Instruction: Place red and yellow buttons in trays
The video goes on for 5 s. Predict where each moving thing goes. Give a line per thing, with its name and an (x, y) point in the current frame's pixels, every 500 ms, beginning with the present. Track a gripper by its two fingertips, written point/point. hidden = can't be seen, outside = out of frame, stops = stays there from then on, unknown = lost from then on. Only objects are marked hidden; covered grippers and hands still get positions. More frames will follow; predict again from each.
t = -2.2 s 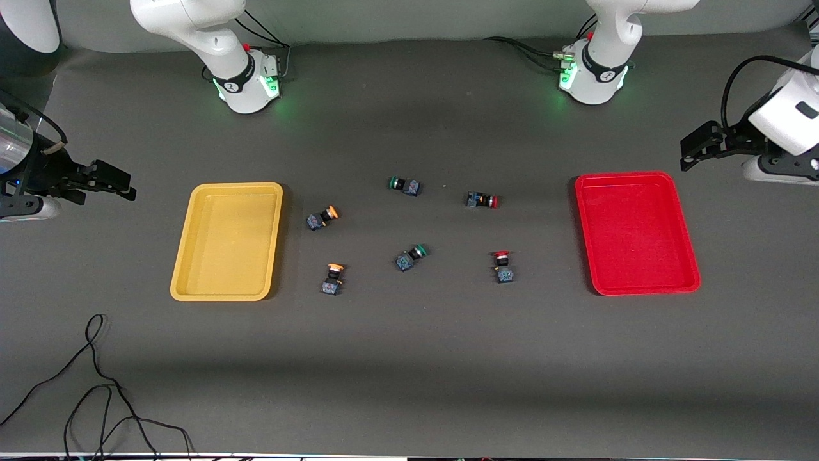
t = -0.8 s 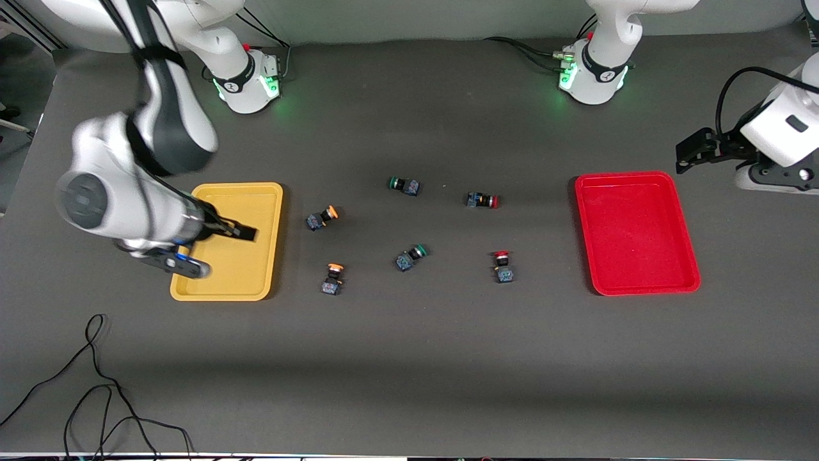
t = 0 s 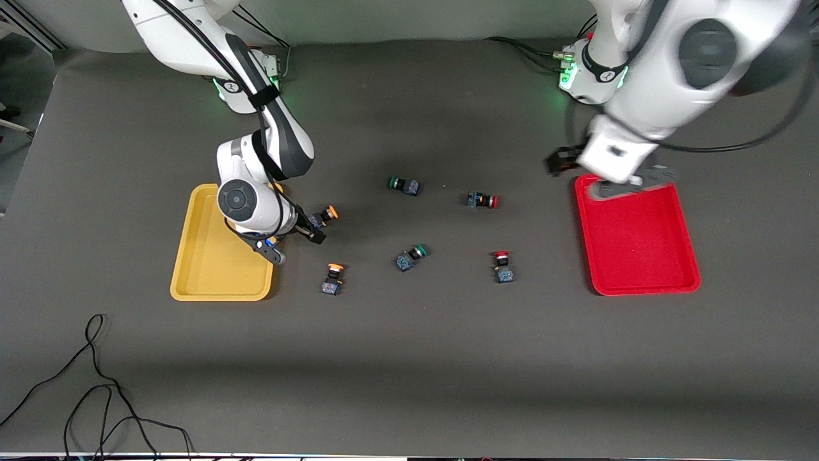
yellow-capped push button: (322, 218) (322, 218) (317, 218) (286, 218) (256, 221) (243, 226) stops
yellow-capped push button: (333, 279) (333, 279) (333, 279) (333, 279) (333, 279) (333, 279) (333, 279) (333, 279) (315, 278) (286, 276) (258, 274)
red-capped push button: (481, 200) (481, 200) (481, 200) (481, 200) hidden (480, 210) (516, 206) (580, 199) (606, 205) (608, 219) (610, 234)
robot's left gripper: (554, 173)/(598, 162) (487, 182)/(508, 150) (485, 194)/(494, 162) (481, 209)/(489, 178) (475, 215)/(483, 186) (476, 213)/(480, 198) (475, 211)/(482, 202) (549, 194)/(561, 188) (641, 209)/(655, 207) (608, 238)/(619, 237) (607, 238)/(636, 237)
robot's right gripper: (294, 214)/(319, 234) (301, 211)/(325, 230) (311, 217)/(325, 229) (305, 217)/(315, 226) (230, 218)/(242, 225) (218, 215)/(245, 230) (264, 247)/(299, 258) (306, 277)/(339, 283) (317, 286)/(346, 291) (327, 286)/(341, 289) (247, 284)/(261, 288)

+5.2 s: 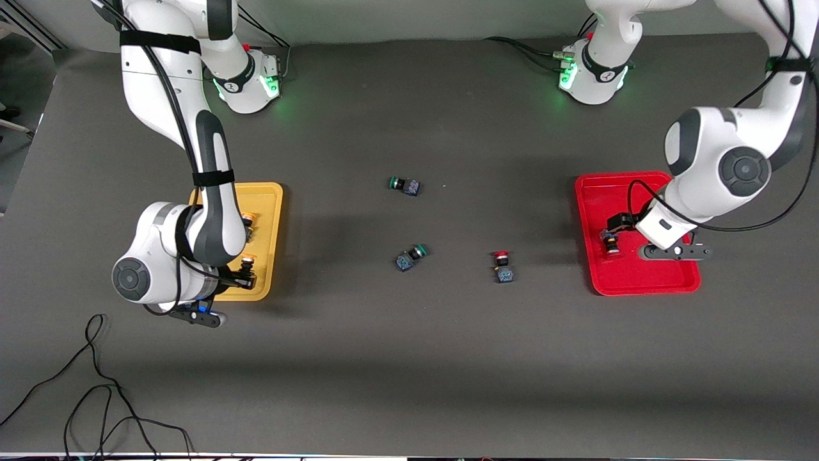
red-capped push button: (503, 266) hidden hidden hidden hidden (559, 240) (649, 228) (651, 231) (653, 235) stops
robot's left gripper: (615, 231)/(654, 230) (534, 236)/(574, 235) (485, 267)/(520, 264) (492, 278)/(522, 275) (501, 280)/(516, 277) (551, 252)/(568, 249) (663, 239)/(680, 237) (652, 246)/(667, 245) (663, 233)/(701, 233) (705, 195)/(753, 196) (688, 179)/(742, 184)
robot's right gripper: (239, 275)/(253, 279) (216, 273)/(248, 282) (171, 273)/(208, 279) (149, 247)/(192, 248) (104, 215)/(147, 215) (118, 218)/(162, 217) (112, 214)/(156, 213) (113, 214)/(156, 213) (110, 215)/(153, 214) (97, 218)/(141, 216) (96, 218)/(141, 215)

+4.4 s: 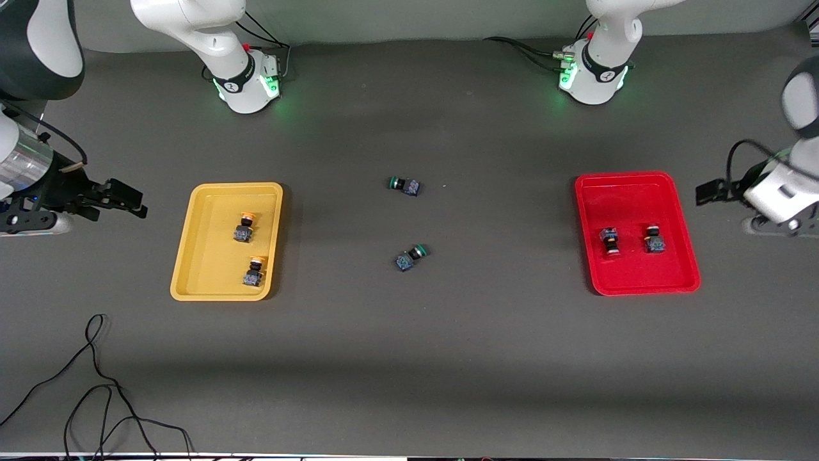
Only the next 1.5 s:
robot's left gripper: (700, 201)/(747, 202) (693, 180)/(746, 184) stops

